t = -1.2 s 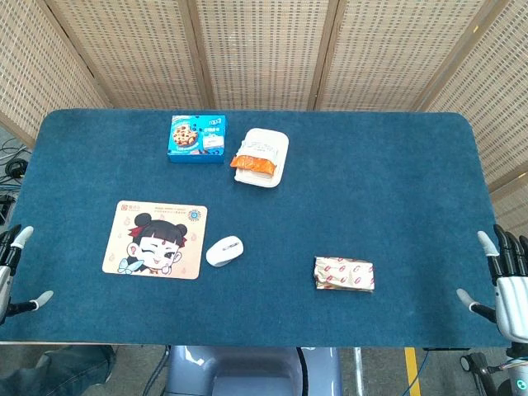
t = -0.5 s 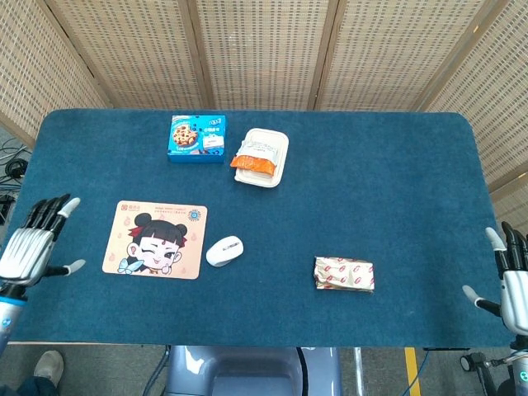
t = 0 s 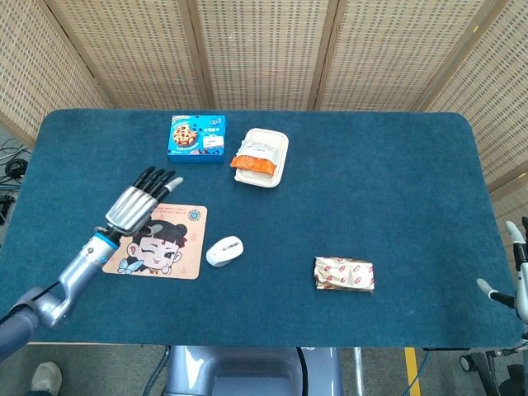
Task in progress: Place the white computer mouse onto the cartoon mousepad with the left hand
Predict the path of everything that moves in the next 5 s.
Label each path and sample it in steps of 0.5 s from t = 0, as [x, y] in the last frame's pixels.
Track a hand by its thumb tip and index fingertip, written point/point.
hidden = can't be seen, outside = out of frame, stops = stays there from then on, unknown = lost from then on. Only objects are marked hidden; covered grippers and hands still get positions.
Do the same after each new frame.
white computer mouse: [224, 251] [224, 251] [229, 252] [247, 258] [252, 259] [252, 259] [246, 257] [212, 247] [163, 237] [151, 238] [152, 237]
left robot hand: [160, 227]/[182, 179] [193, 232]/[229, 198] [216, 248]/[252, 224] [234, 261]/[274, 241] [240, 264]/[284, 246] [240, 266]/[287, 250] [236, 266]/[273, 256] [204, 257]/[233, 251] [157, 248]/[183, 246] [145, 250]/[169, 249] [144, 249]/[174, 242]
right robot hand: [478, 280]/[507, 223] [480, 280]/[510, 222] [483, 280]/[515, 221] [485, 280]/[518, 222] [490, 279]/[524, 222] [496, 278]/[526, 221] stops

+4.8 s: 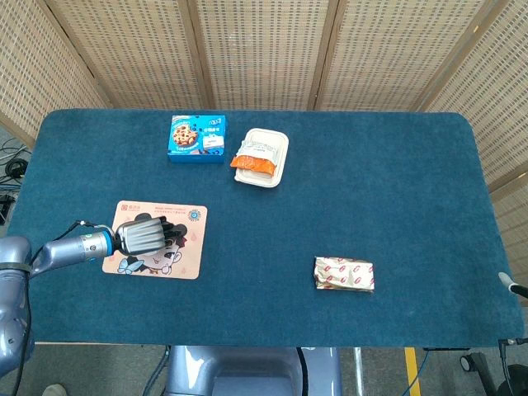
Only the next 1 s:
left robot hand: [145, 248]/[171, 245] [142, 249]/[180, 238] [120, 249]/[146, 211]
right robot hand: [500, 274]/[526, 218] [494, 276]/[526, 220] [483, 279]/[515, 222]

